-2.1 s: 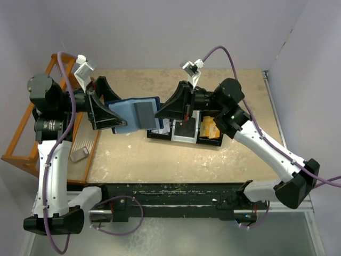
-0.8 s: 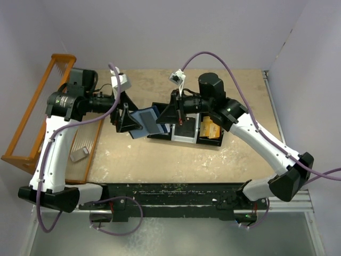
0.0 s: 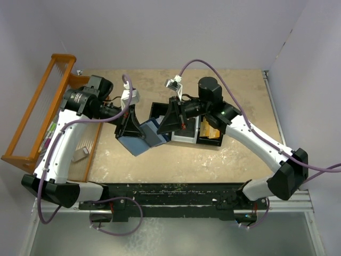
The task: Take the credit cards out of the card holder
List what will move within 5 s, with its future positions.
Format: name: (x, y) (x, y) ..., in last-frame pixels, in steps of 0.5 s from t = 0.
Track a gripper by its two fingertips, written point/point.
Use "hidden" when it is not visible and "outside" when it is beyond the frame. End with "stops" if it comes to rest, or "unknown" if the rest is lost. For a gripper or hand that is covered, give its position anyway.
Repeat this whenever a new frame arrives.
blue card holder: (143, 137) (142, 136) (141, 136) (142, 134) (141, 134) (143, 130) (152, 119) (154, 113) (152, 109) stops
black credit card: (151, 134) (150, 134) (149, 134) (149, 133) (149, 133) (146, 133) (144, 125) (146, 117) (142, 113) stops
robot's left gripper: (146, 135)/(146, 136) (145, 136)/(145, 137) (145, 136)/(144, 136) (145, 134)/(145, 135) (145, 134)/(145, 135) (146, 121)/(145, 139) (143, 118)/(146, 133) (139, 114)/(138, 124) (140, 116)/(139, 123) (140, 116)/(139, 117) (140, 117)/(139, 118)
robot's right gripper: (156, 132)/(156, 131) (156, 132)/(155, 130) (154, 131)/(152, 128) (157, 127)/(156, 125) (153, 131)/(151, 127) (153, 126)/(153, 126) (161, 118)/(161, 118) (167, 113)/(167, 113) (164, 110)/(164, 110) (164, 111)/(164, 110) (166, 116)/(165, 112)

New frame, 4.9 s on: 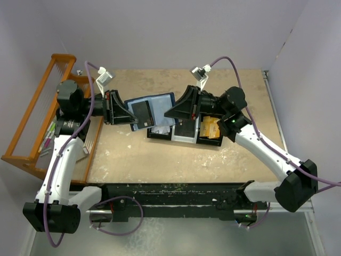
black credit card: (143, 114) (143, 114) (142, 113) (142, 114) (142, 114) (147, 114) (156, 114) (165, 113) (176, 118) (184, 124) (185, 125)
robot's right gripper: (164, 114)/(164, 112) (181, 92)/(187, 87) (158, 109)/(161, 103) (152, 114)/(154, 111) (149, 115)/(150, 113) (147, 114)/(147, 113) (150, 119)/(150, 119) (157, 120)/(157, 120) (183, 116)/(183, 116) (188, 123)/(188, 123) (186, 124)/(187, 124)

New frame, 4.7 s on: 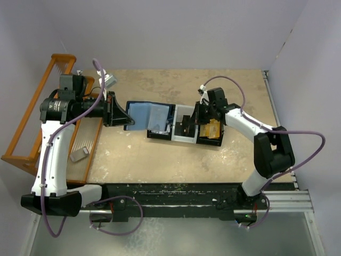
robot's right gripper: (188, 123)/(188, 123) (187, 123)/(188, 123) (184, 101)/(196, 100) (175, 118)/(179, 109) (171, 123)/(173, 115) (171, 125)/(172, 118) (173, 128)/(171, 120) (168, 117)/(167, 114) (161, 119)/(161, 113) (146, 118)/(151, 113) (151, 113)/(151, 113)

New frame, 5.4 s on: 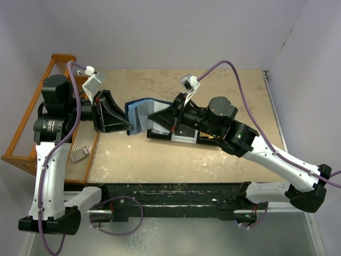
robot's left gripper: (135, 121)/(134, 125) (135, 119)/(134, 126) (135, 121)/(135, 122) (134, 112)/(134, 113) (135, 116)/(135, 117) (136, 118)/(135, 118) (137, 119)/(137, 119) (140, 122)/(139, 123) (141, 123)/(141, 123) (138, 117)/(138, 117) (136, 123)/(136, 124)
robot's right gripper: (150, 114)/(150, 114) (148, 117)/(149, 116) (151, 124)/(158, 112) (153, 110)/(166, 100) (154, 112)/(166, 106) (168, 115)/(169, 114) (169, 116)/(169, 116) (171, 121)/(171, 120) (166, 128)/(173, 114) (160, 121)/(169, 107) (152, 118)/(166, 107)

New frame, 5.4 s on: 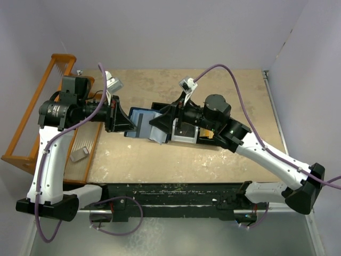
blue card holder: (148, 125) (149, 127) (150, 128) (147, 130) (148, 133) (148, 134) stops
robot's left gripper: (137, 126)/(138, 127) (138, 128)/(138, 129) (138, 129)/(138, 130) (136, 130)/(136, 131) (138, 130)/(138, 134) (139, 128)/(139, 131) (140, 129)/(139, 133) (140, 126)/(140, 130) (140, 127)/(140, 131) stops
robot's right gripper: (149, 122)/(159, 112) (156, 125)/(162, 113) (157, 127)/(161, 115) (153, 130)/(153, 129) (154, 133)/(153, 133) (155, 134)/(154, 133) stops

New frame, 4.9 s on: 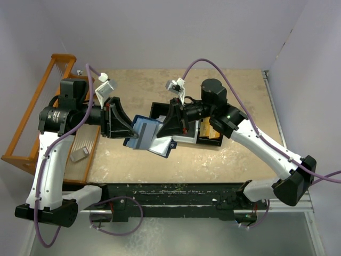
robot's right gripper: (156, 135)/(156, 134) (157, 135)/(157, 134) (156, 133)/(156, 133) (155, 132)/(155, 131) (154, 131)/(154, 130) (155, 131)/(155, 131) (155, 132)/(155, 131) (155, 131)/(155, 131) (155, 130)/(155, 130) (159, 133)/(159, 128) (179, 131)/(180, 115)

